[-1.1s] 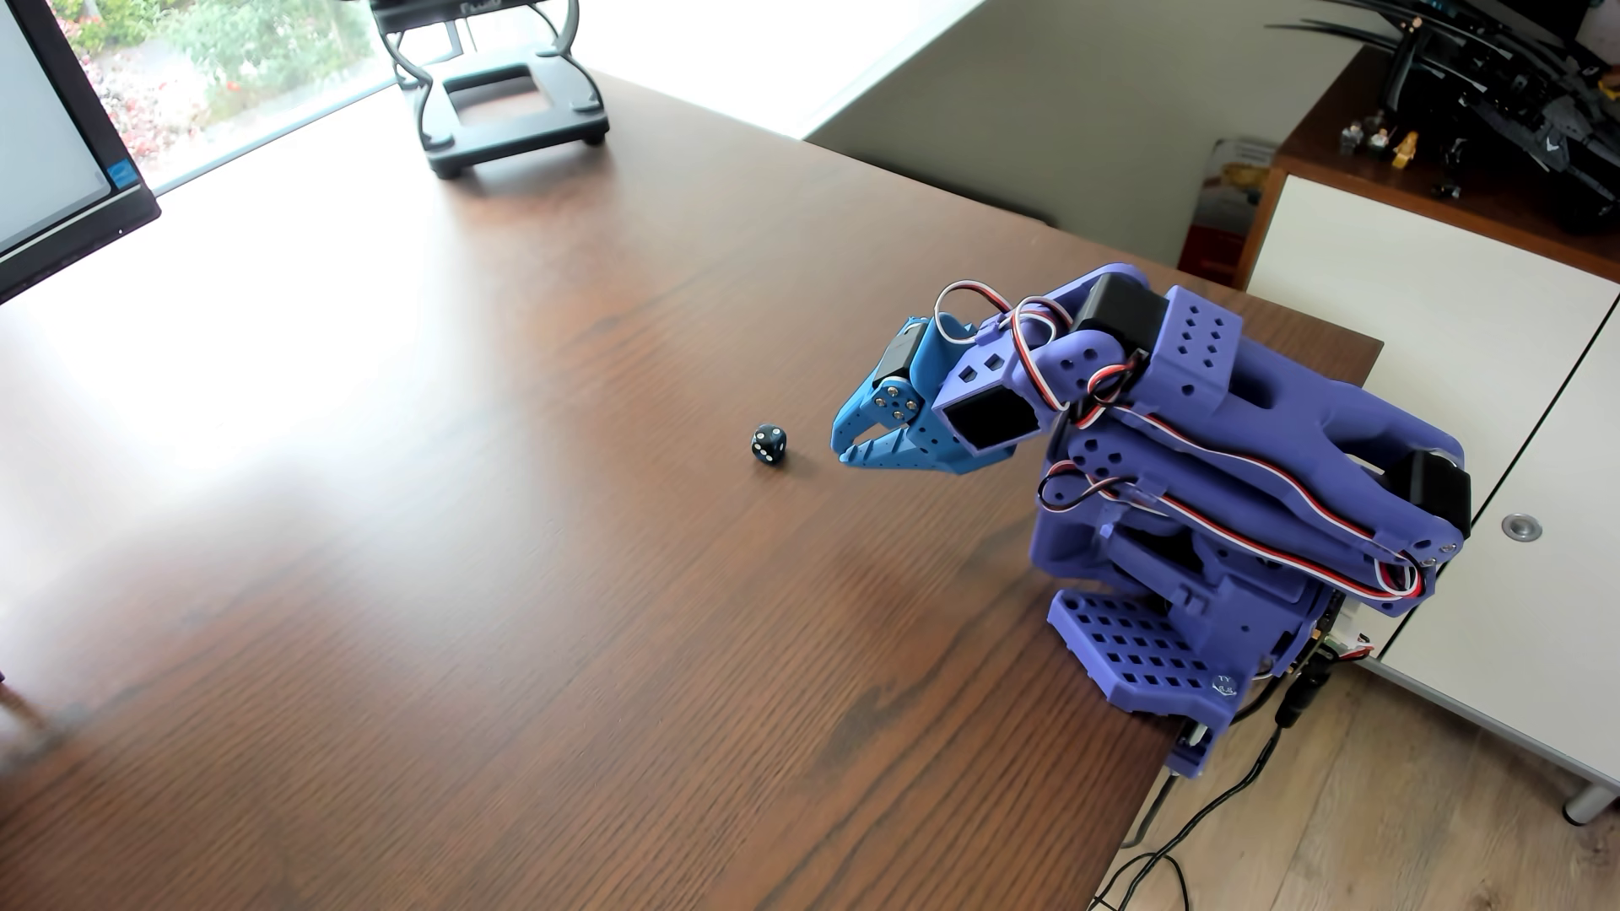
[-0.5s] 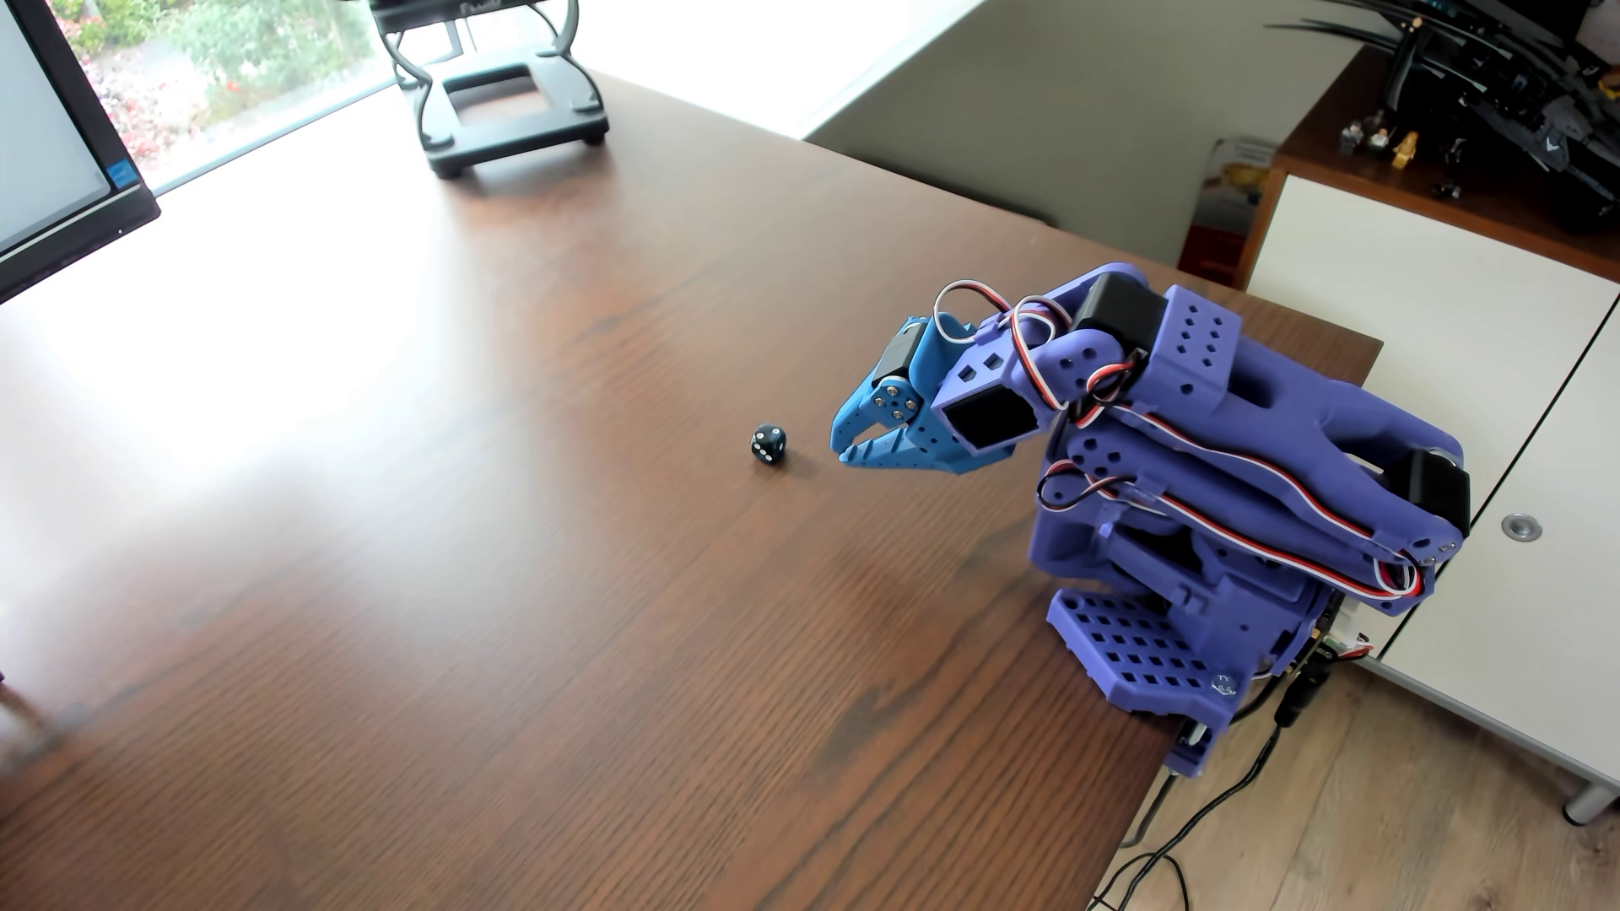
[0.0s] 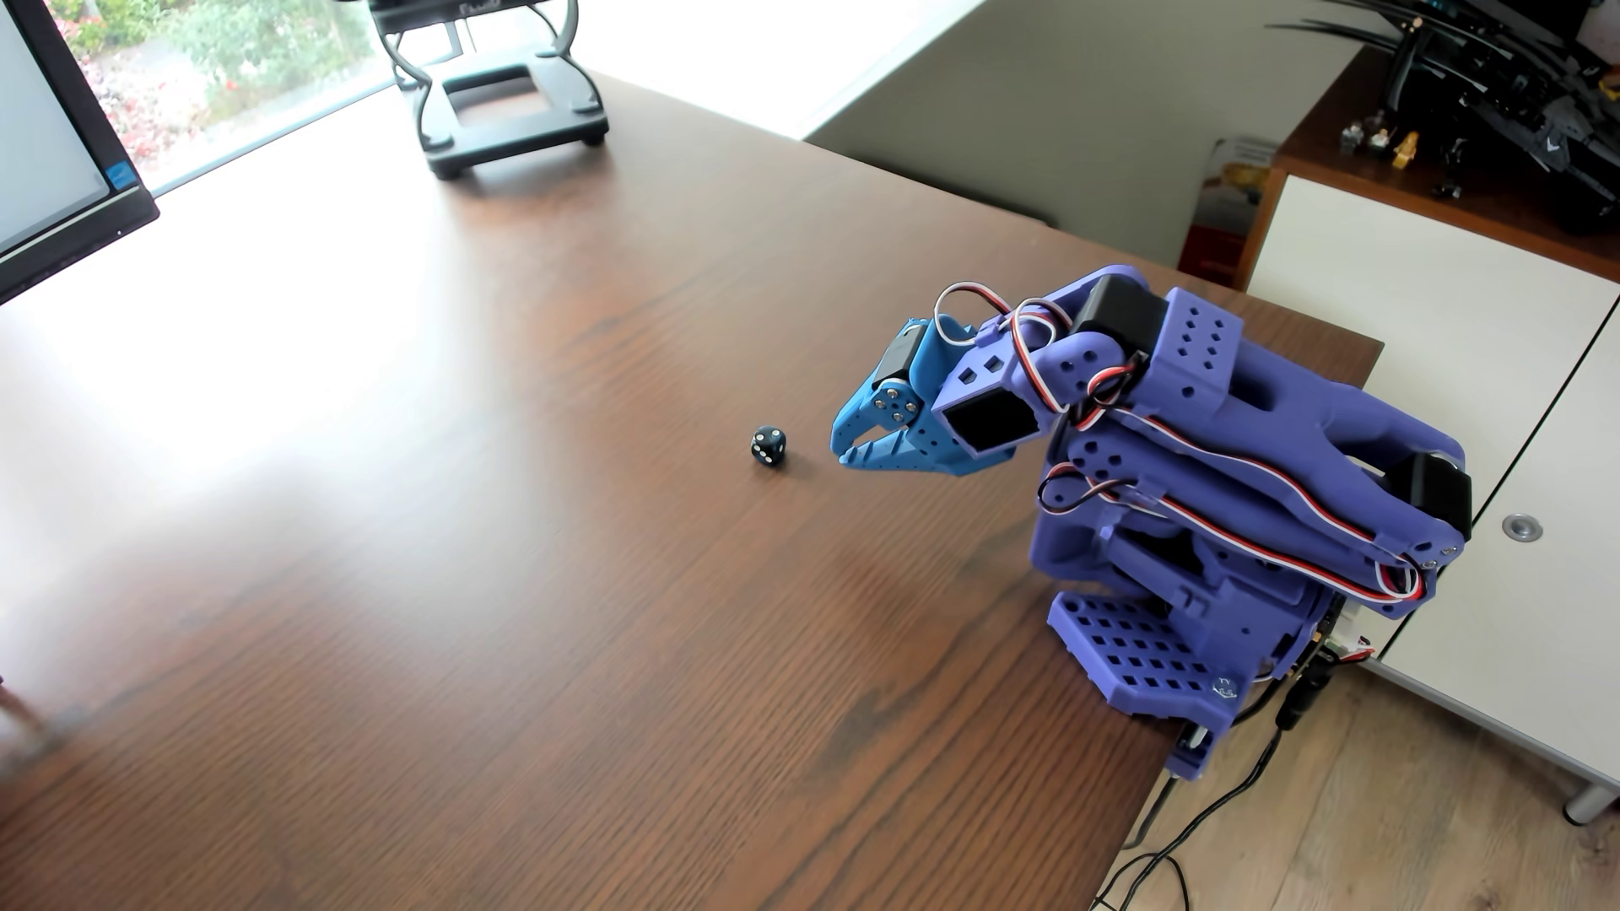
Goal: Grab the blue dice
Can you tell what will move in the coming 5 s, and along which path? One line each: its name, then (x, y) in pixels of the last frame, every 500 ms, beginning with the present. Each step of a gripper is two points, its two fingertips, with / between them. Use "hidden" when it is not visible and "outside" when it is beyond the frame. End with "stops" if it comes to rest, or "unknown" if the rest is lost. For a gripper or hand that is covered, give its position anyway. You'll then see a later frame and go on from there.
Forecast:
dark blue dice: (769, 445) (769, 445) (769, 445) (769, 445) (769, 445) (769, 445) (769, 445) (772, 445) (778, 434) (772, 392) (816, 274)
blue gripper: (835, 455)/(843, 463) (835, 455)/(843, 463) (828, 362)/(833, 372) (734, 309)/(764, 316) (732, 418)/(826, 424) (724, 442)/(833, 447) (714, 443)/(826, 448) (717, 444)/(818, 448) (761, 441)/(813, 440) (754, 392)/(790, 400) (800, 263)/(829, 295)

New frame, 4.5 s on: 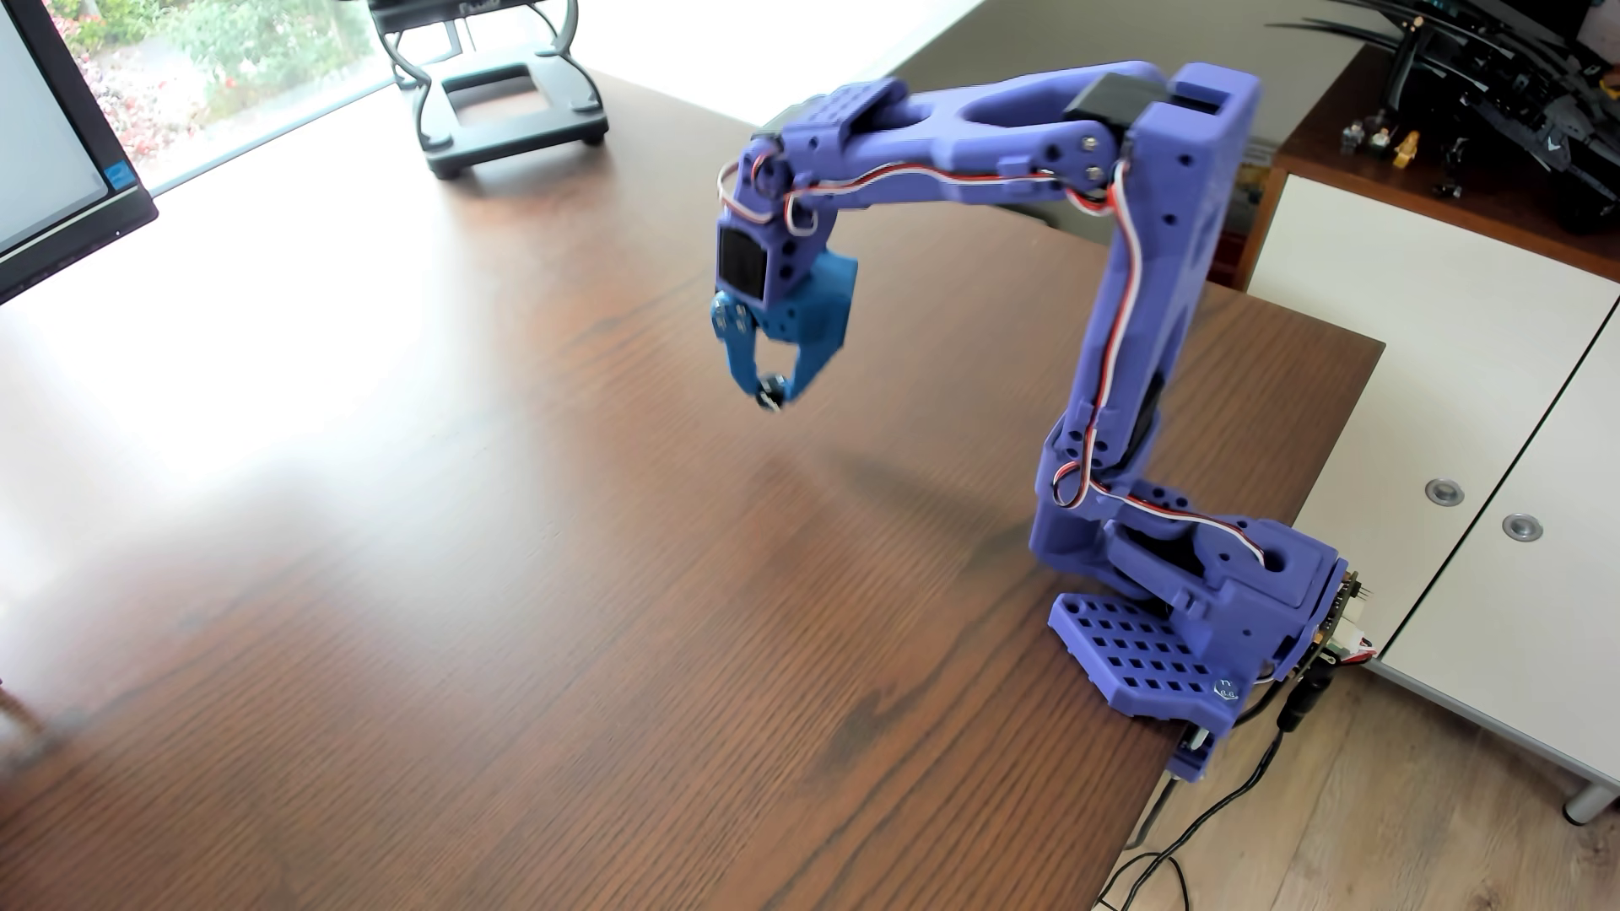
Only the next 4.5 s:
dark blue dice: (772, 392) (816, 274) (835, 212) (816, 236) (823, 329) (861, 461) (876, 481) stops
blue gripper: (754, 392)/(790, 400) (800, 263)/(829, 295) (820, 194)/(846, 240) (801, 217)/(830, 258) (779, 212)/(819, 268) (762, 185)/(818, 268) (778, 231)/(821, 298) (817, 346)/(831, 372) (835, 407)/(845, 423) (835, 407)/(845, 423)

